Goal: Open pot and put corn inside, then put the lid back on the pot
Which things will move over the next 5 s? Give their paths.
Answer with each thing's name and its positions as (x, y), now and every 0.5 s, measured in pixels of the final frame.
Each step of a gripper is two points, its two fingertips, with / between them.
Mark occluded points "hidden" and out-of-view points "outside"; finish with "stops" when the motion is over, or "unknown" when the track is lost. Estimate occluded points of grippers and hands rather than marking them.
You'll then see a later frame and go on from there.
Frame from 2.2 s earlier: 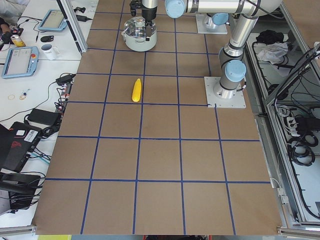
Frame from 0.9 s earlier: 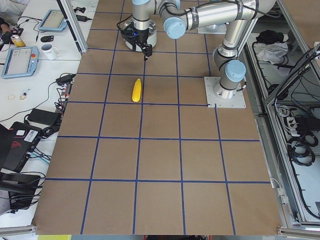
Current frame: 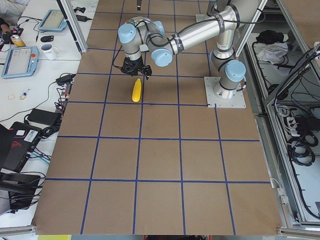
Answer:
yellow corn cob: (137, 91) (137, 91) (137, 91) (137, 91) (136, 90) (136, 90) (134, 84) (133, 68) (131, 52) (129, 37) (127, 23)
robot's left gripper: (147, 79)/(134, 76) (151, 83)/(138, 81) (150, 85)/(137, 84) (142, 87)/(130, 86) (140, 90)/(128, 89) (141, 91)/(129, 90) (138, 91)/(132, 91) (138, 81)/(134, 81) (134, 55)/(129, 54) (129, 32)/(124, 30) (127, 24)/(123, 21)
robot's right gripper: (139, 10)/(140, 3) (140, 21)/(141, 14) (139, 24)/(140, 17) (139, 25)/(141, 18) (139, 25)/(140, 20) (139, 25)/(140, 21) (138, 20)/(139, 16) (139, 4)/outside outside outside outside

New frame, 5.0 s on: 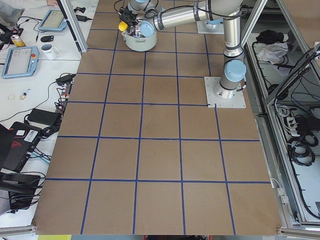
yellow corn cob: (126, 23) (131, 22) (134, 25) (136, 29) (138, 32) stops
robot's left gripper: (127, 24)/(123, 21) (133, 23)/(129, 20) (135, 22)/(131, 20) (140, 25)/(134, 21) (143, 23)/(132, 16) (139, 25)/(132, 14) (134, 39)/(130, 26) (137, 50)/(135, 40) (140, 50)/(139, 41) (144, 50)/(143, 41) (146, 51)/(145, 42)
robot's right gripper: outside outside outside outside outside outside outside (137, 10)/(137, 7) (137, 19)/(138, 16) (139, 22)/(140, 18) (139, 22)/(140, 19)

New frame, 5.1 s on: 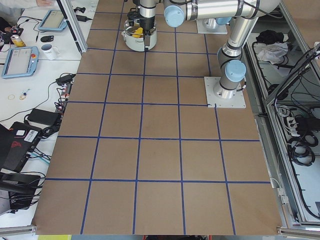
robot's right gripper: (139, 22)/(140, 19) (140, 23)/(141, 19) (141, 24)/(141, 20) (139, 24)/(140, 20) (138, 24)/(139, 20) (137, 22)/(138, 16) outside outside outside stops

